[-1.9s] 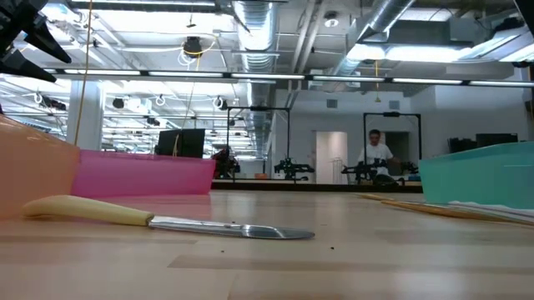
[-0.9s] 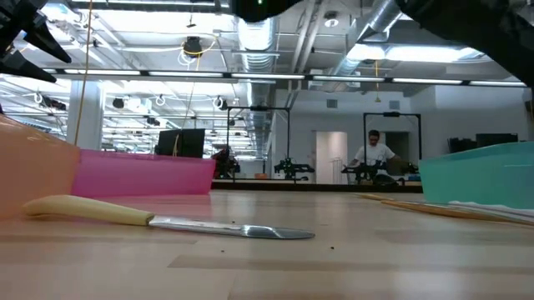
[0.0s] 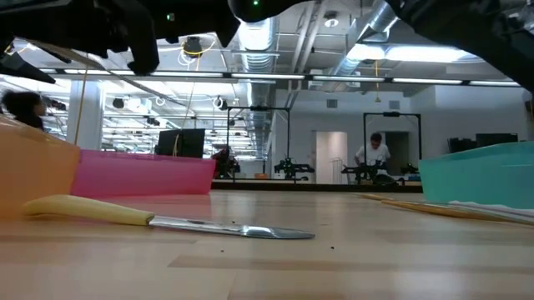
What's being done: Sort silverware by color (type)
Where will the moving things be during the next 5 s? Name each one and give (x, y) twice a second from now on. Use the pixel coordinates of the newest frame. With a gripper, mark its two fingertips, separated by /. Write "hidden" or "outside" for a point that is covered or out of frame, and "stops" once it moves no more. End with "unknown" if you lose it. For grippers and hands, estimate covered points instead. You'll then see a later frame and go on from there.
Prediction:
teal-handled knife: (90, 67) (74, 60) (73, 68) (88, 93) (87, 103) (73, 100) (62, 100) (57, 99) (50, 112) hidden hidden
robot's right gripper: outside outside outside (3, 78)/outside (34, 118)/(28, 110) (45, 130)/(36, 121) (45, 132)/(35, 124) (31, 130)/(12, 115) (36, 134)/(7, 109) (35, 132)/outside (8, 69)/outside

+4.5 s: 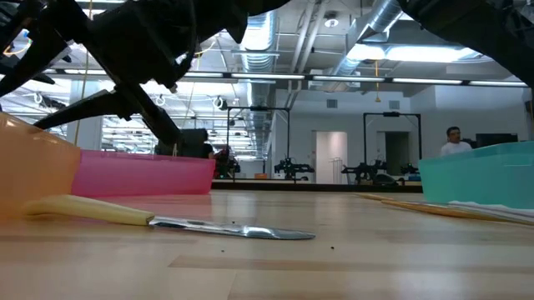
robot's right gripper: (35, 132)/outside (8, 69)/outside (121, 1)/outside outside outside (391, 1)/(399, 7) (371, 108)/(383, 112) (366, 157)/(378, 159) (363, 175)/(374, 173) (371, 192)/(382, 188) (372, 205)/(382, 202)

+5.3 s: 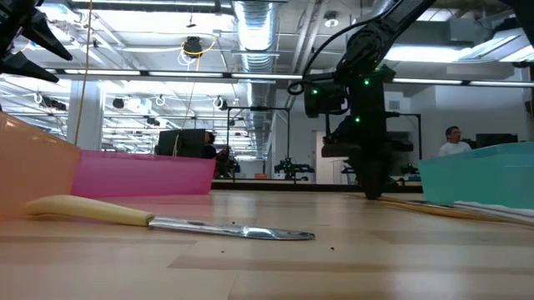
orange-handled knife: (392, 200) (390, 200) (347, 198) (328, 197) (325, 197) stops
robot's right gripper: (374, 206)/(379, 204) (370, 206)/(371, 206) (330, 200)/(330, 200) (291, 186)/(291, 186) (286, 178)/(290, 179) (274, 144)/(283, 146) (288, 158)/(296, 158) (297, 176)/(304, 175) (291, 189)/(298, 187) (302, 208)/(308, 206) (308, 212)/(308, 211)

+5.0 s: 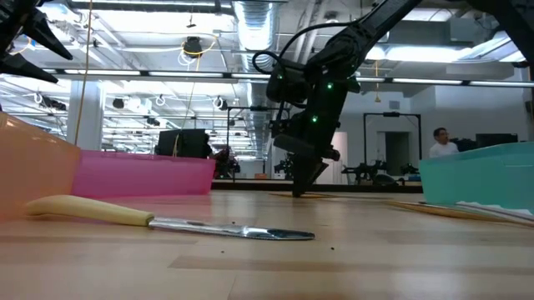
orange-handled knife: (322, 197) (306, 197) (302, 197) (302, 197) (302, 197) (299, 197) stops
robot's right gripper: (308, 212)/(308, 211) (274, 194)/(274, 194) (261, 181)/(263, 181) (259, 170)/(266, 170) (275, 204)/(280, 201) (286, 210)/(286, 209) (253, 176)/(253, 176) (272, 174)/(274, 173) (266, 176)/(273, 175) (277, 195)/(285, 193) (302, 206)/(304, 206)

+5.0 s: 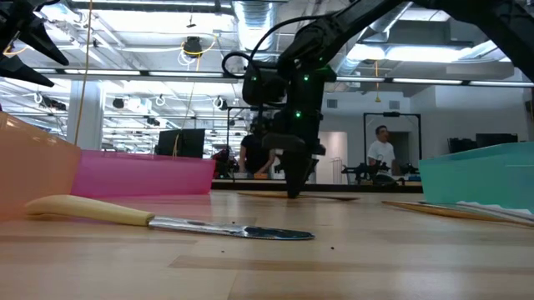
robot's right gripper: (302, 206)/(304, 206) (299, 204)/(299, 203) (292, 201)/(292, 201) (289, 186)/(292, 186) (278, 188)/(285, 186) (279, 207)/(285, 203) (294, 208)/(295, 207) (289, 196)/(289, 196) (273, 181)/(273, 181) (261, 178)/(262, 176) (227, 170)/(230, 172)

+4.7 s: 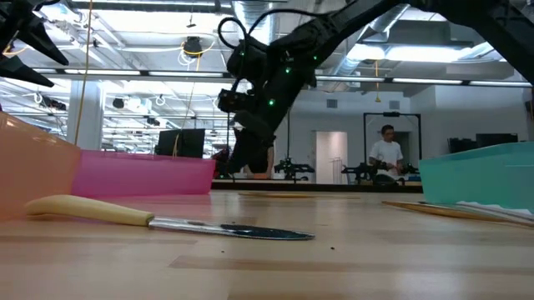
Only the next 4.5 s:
orange-handled knife: (296, 196) (296, 196) (296, 196) (296, 196) (296, 196) (297, 196) (298, 195) (301, 195) (307, 196) (307, 196)
robot's right gripper: (228, 175)/(232, 174) (223, 144)/(225, 150) (295, 70)/(292, 80) (283, 131)/(281, 135) (251, 174)/(250, 175) (263, 226)/(262, 223) (260, 220)/(261, 220) (250, 153)/(250, 153) (294, 159)/(295, 160) (332, 178)/(332, 180)

